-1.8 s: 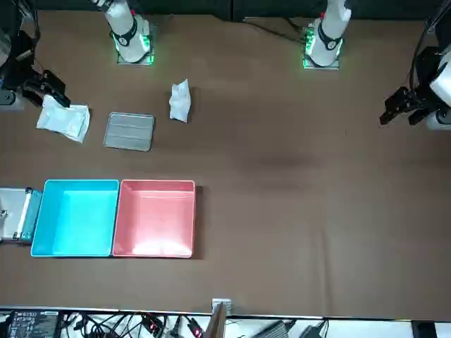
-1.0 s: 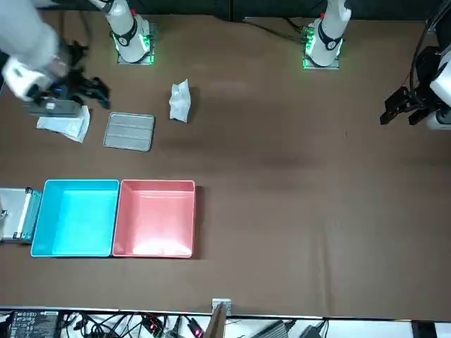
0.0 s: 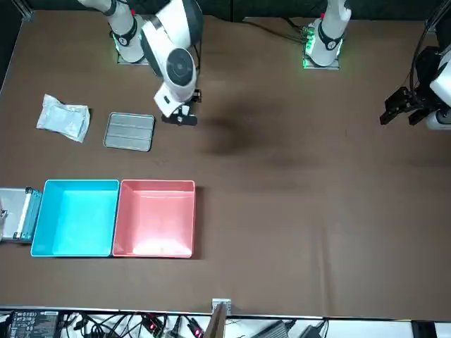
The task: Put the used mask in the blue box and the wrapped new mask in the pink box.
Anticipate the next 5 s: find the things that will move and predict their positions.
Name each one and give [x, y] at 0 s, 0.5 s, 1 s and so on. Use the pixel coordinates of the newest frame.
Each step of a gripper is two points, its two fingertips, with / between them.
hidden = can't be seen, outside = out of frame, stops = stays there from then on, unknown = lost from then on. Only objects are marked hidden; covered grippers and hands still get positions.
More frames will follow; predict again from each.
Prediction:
crumpled white mask: [180, 101] hidden hidden [180, 101] [180, 101] [170, 112] [157, 124] [144, 137] [98, 161] [79, 193] [79, 221]
left gripper: [197, 102]/[177, 103] [197, 107]/[178, 106] [193, 106]/[176, 105] [189, 106]/[175, 104] [185, 106]/[179, 105] [174, 114]/[170, 113] [162, 124]/[158, 122] [150, 134]/[146, 132] [104, 156]/[100, 154] [86, 188]/[81, 187] [84, 216]/[79, 215]

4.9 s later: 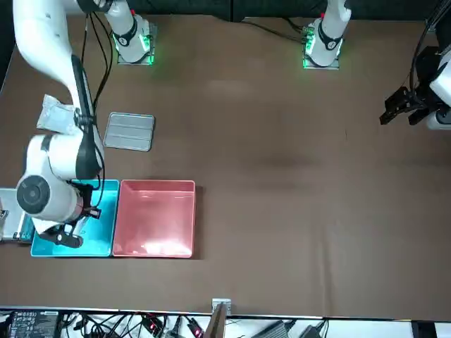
crumpled white mask: [78, 221] [84, 221] [90, 222] stops
left gripper: [84, 217]/[80, 215] [85, 214]/[76, 214] [87, 212]/[73, 212] [80, 191]/[62, 192] [83, 153]/[64, 154] [86, 130]/[69, 132] [86, 117]/[70, 119] [86, 110]/[71, 111] [85, 113]/[71, 111] [85, 115]/[71, 111] [85, 117]/[71, 111]

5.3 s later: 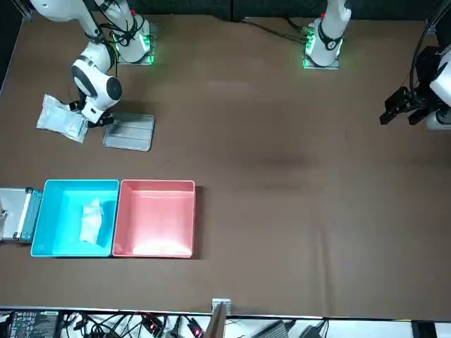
plastic-wrapped mask: [64, 119] [64, 119] [62, 120] [59, 121] [54, 126] [49, 117] [47, 107] [49, 121] [64, 147] [87, 177] [115, 202]
left gripper: [85, 118]/[71, 111] [83, 118]/[72, 111] [78, 117]/[73, 113] [77, 115]/[73, 113] [68, 115]/[64, 113] [53, 105]/[49, 103] [46, 96]/[42, 96] [49, 108]/[45, 108] [65, 130]/[60, 130] [90, 155]/[86, 155] [123, 181]/[118, 180]

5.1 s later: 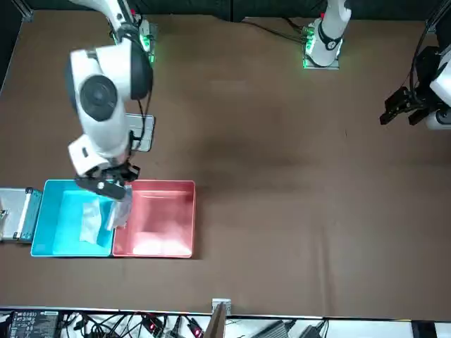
plastic-wrapped mask: [120, 206] [134, 209] [139, 210] [144, 210] [156, 211] stops
left gripper: [128, 185]/[124, 184] [139, 192]/[135, 191] [143, 194]/[138, 193] [149, 194]/[141, 191] [165, 184]/[145, 178] [152, 170]/[127, 165] [114, 152]/[86, 150] [86, 137]/[56, 136] [67, 123]/[37, 121] [61, 109]/[32, 108] [61, 101]/[33, 101]

